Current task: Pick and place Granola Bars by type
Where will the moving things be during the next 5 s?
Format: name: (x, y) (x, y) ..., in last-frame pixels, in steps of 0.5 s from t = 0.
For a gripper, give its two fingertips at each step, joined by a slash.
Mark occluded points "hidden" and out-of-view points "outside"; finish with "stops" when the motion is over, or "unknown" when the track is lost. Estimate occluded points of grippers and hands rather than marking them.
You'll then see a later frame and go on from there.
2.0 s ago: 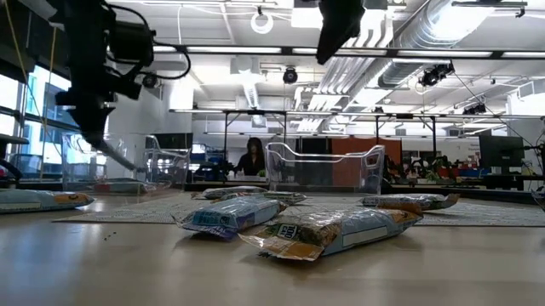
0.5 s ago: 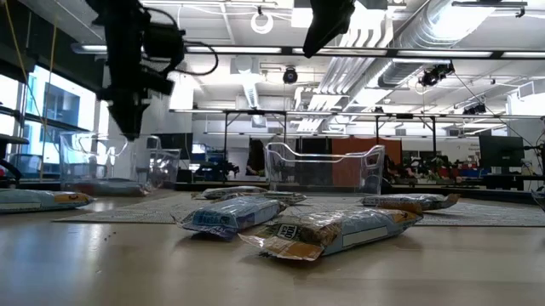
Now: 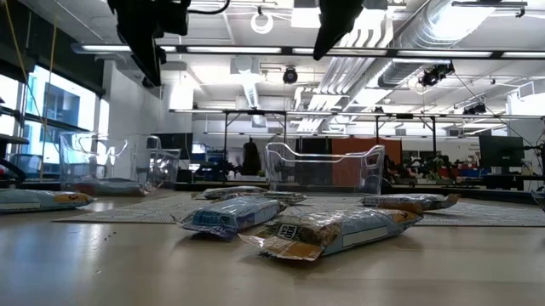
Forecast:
blue and orange granola bar: (38, 201) (40, 200) (42, 199) (43, 198) (44, 195) (164, 139) (284, 84) (282, 135) (283, 150) (288, 163) (296, 184)
robot's left gripper: (158, 85)/(153, 74) (105, 107)/(104, 97) (45, 171)/(41, 167) (37, 209)/(35, 213) (42, 206)/(39, 206) (229, 107)/(231, 107) (289, 83)/(291, 82) (286, 139)/(288, 138) (287, 146)/(289, 145) (284, 148)/(289, 147) (284, 114)/(288, 112)
robot's right gripper: (316, 57)/(316, 59) (343, 42)/(339, 47) (338, 30)/(333, 36) (333, 27)/(328, 33) (332, 27)/(327, 33) (361, 38)/(355, 44) (367, 39)/(363, 43) stops

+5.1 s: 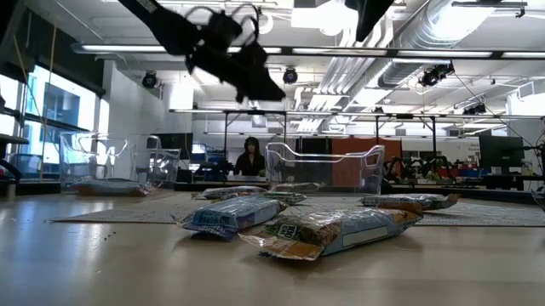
silvery blue granola bar: (231, 193) (231, 193) (231, 193) (233, 190) (244, 178) (256, 165) (302, 96) (308, 139) (307, 168) (307, 189) (307, 189)
robot's left gripper: (281, 99)/(285, 95) (228, 117)/(230, 112) (233, 156)/(234, 155) (222, 178)/(225, 179) (219, 196)/(222, 199) (243, 178)/(245, 177) (290, 94)/(292, 95) (293, 150)/(296, 151) (294, 153)/(296, 154) (294, 140)/(296, 141) (297, 93)/(300, 90)
robot's right gripper: (363, 36)/(359, 41) (354, 35)/(354, 39) (355, 34)/(354, 37) (355, 33)/(353, 37) (355, 33)/(353, 37) (355, 33)/(353, 37) (356, 33)/(354, 37) (359, 28)/(357, 32) (364, 21)/(361, 26) stops

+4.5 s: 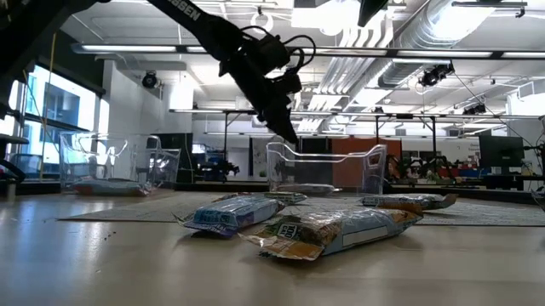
blue and orange granola bar: (409, 202) (409, 202) (409, 202) (409, 202) (409, 202) (409, 202) (392, 190) (365, 171) (338, 151) (323, 132) (329, 147)
robot's left gripper: (294, 140)/(296, 141) (297, 93)/(300, 90) (287, 59)/(290, 55) (262, 60)/(262, 54) outside (214, 26)/(211, 18) (189, 95)/(191, 92) (188, 96)/(191, 93) (188, 96)/(191, 93) (194, 91)/(197, 88) (194, 91)/(197, 88)
robot's right gripper: (364, 21)/(361, 26) (362, 23)/(363, 28) (371, 29)/(378, 39) (390, 89)/(402, 91) (411, 120)/(420, 118) (409, 183)/(421, 182) (380, 193)/(394, 192) (386, 215)/(398, 211) (357, 188)/(361, 188) (296, 111)/(298, 110) (325, 162)/(328, 162)

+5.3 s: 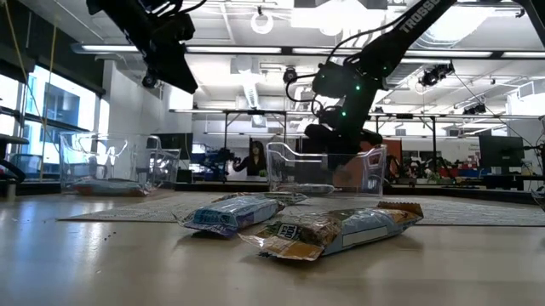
blue and orange granola bar: (337, 173) (333, 188) stops
green patterned granola bar: (262, 199) (262, 199) (262, 199) (262, 199) (262, 199) (264, 197) (263, 182) (262, 164) (270, 153) (305, 158) (337, 163)
robot's right gripper: (330, 172)/(334, 172) (321, 164)/(327, 164) (264, 90)/(265, 93) (256, 93)/(252, 95) (251, 124)/(245, 127) (244, 189)/(239, 184) (258, 207)/(250, 204) (254, 204)/(251, 204) (263, 127)/(263, 126) (324, 132)/(329, 132) (334, 166)/(339, 165)

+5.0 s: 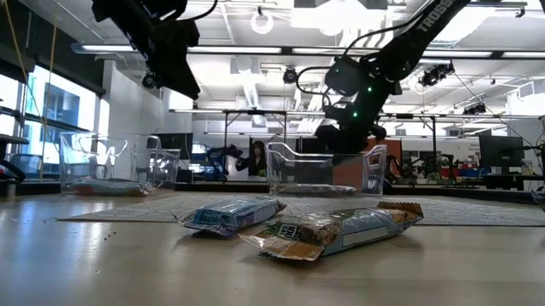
green patterned granola bar: (337, 162) (340, 176) (341, 182) (341, 182) (341, 182) hidden (341, 182) stops
blue and orange granola bar: (334, 231) (334, 231) (334, 231) (334, 231) (332, 230) (329, 227) (304, 133) (309, 101) (318, 150) (307, 183) (307, 183)
robot's right gripper: (334, 166)/(339, 165) (329, 166)/(336, 162) (290, 71)/(290, 76) (346, 12)/(308, 30) (349, 198)/(308, 187) (336, 248)/(304, 236) (276, 128)/(267, 129) (292, 89)/(294, 87) (309, 153)/(312, 151) (301, 153)/(306, 150) (267, 71)/(262, 77)

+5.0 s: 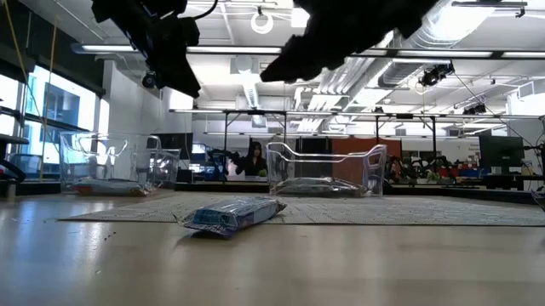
robot's left gripper: (198, 95)/(200, 89) (148, 95)/(149, 80) outside outside outside outside outside outside outside outside outside
robot's right gripper: (267, 71)/(262, 77) (276, 50)/(270, 54) (275, 63)/(270, 65) (271, 61)/(267, 63) (271, 60)/(267, 63) (271, 60)/(267, 64) (271, 59)/(268, 64) (271, 60)/(268, 65) (272, 61)/(268, 65) (271, 59)/(267, 63) (255, 28)/(252, 35)

